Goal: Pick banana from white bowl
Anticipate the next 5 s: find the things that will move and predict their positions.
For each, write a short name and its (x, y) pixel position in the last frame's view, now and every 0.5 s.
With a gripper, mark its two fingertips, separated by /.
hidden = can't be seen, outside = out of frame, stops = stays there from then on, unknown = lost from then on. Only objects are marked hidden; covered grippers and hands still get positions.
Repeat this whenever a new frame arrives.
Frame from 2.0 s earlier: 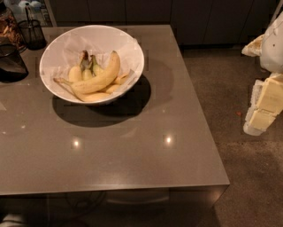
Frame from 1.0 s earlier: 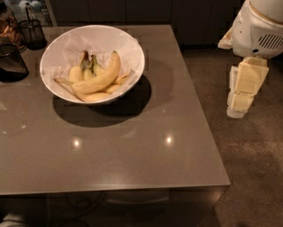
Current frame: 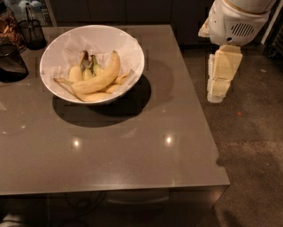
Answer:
robot gripper: (214, 99)/(201, 35) (194, 86)/(175, 25) (173, 72)/(149, 16) (161, 67)/(137, 13) (149, 61)/(124, 9) (135, 56)/(111, 6) (118, 51)/(100, 1) (118, 53)/(101, 5) (118, 61)/(102, 20) (116, 66)/(103, 31) (115, 71)/(101, 39)

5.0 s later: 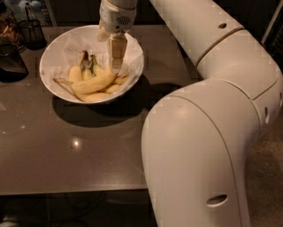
yellow banana: (97, 80) (97, 80) (97, 80) (97, 80) (97, 79) (96, 78) (96, 77) (98, 76) (100, 72) (101, 70) (101, 69)
robot gripper: (115, 71)/(101, 39) (112, 76)/(101, 50) (111, 81)/(100, 58) (111, 82)/(102, 65) (113, 85)/(103, 67) (112, 84)/(106, 69) (113, 83)/(108, 71) (114, 82)/(110, 70) (117, 80)/(113, 67) (120, 79)/(116, 66) (120, 78)/(116, 65)

